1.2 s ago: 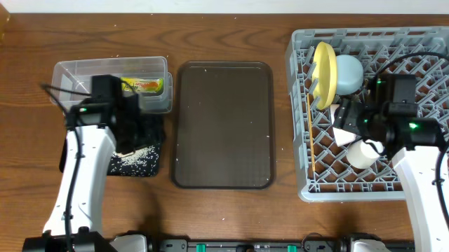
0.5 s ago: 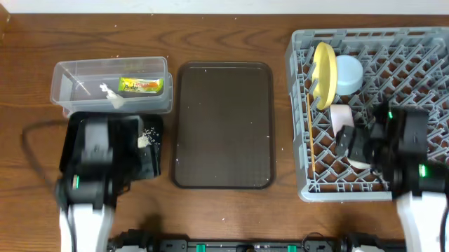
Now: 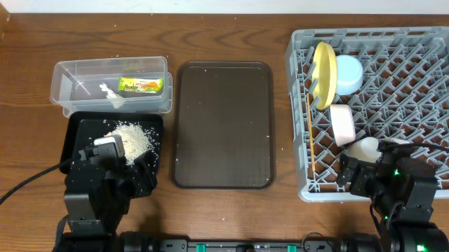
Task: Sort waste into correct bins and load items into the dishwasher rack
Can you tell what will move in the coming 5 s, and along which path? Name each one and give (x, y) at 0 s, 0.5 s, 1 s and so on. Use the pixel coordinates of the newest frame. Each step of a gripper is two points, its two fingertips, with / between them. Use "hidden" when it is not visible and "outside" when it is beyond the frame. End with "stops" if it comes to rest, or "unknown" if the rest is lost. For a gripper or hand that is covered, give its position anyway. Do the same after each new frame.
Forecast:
robot's left gripper: (127, 156)/(151, 152) (127, 156)/(151, 152) (127, 156)/(151, 152) (127, 156)/(151, 152) (127, 157)/(152, 152) (128, 157)/(152, 153) (128, 157)/(152, 153) (128, 157)/(152, 153) (128, 157)/(152, 153) (126, 162)/(150, 157) (129, 143)/(152, 142)
robot's right gripper: (342, 156)/(381, 164) (342, 156)/(381, 164) (342, 156)/(381, 164) (342, 156)/(381, 164) (345, 155)/(388, 158) (354, 133)/(399, 138) (344, 141)/(384, 145) stops

